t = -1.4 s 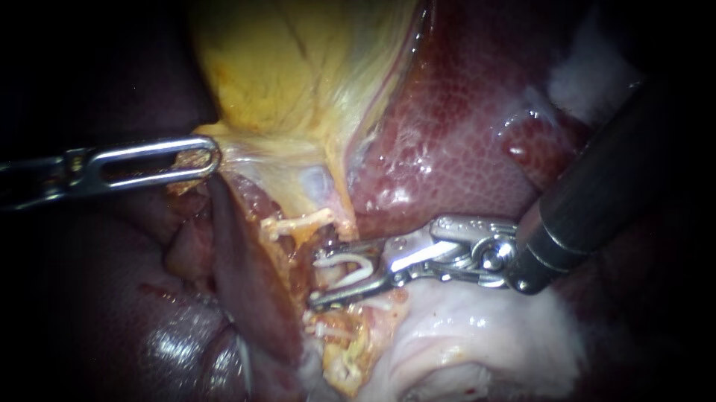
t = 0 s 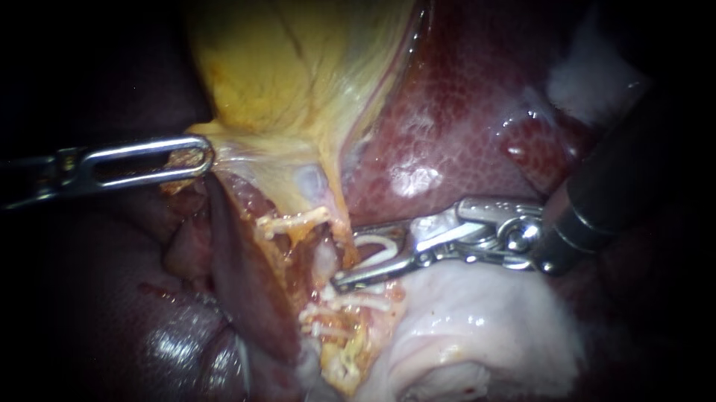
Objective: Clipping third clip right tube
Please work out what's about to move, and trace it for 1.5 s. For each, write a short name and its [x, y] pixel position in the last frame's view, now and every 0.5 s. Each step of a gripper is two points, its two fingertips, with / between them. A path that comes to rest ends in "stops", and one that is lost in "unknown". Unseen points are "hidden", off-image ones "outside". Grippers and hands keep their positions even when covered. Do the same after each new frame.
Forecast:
white surgical clip: [369, 256] [349, 277] [342, 271] [333, 265]
right gripper: [333, 284]/[341, 236] [315, 306]/[321, 259] [308, 296]/[312, 258] [298, 276]/[301, 266]

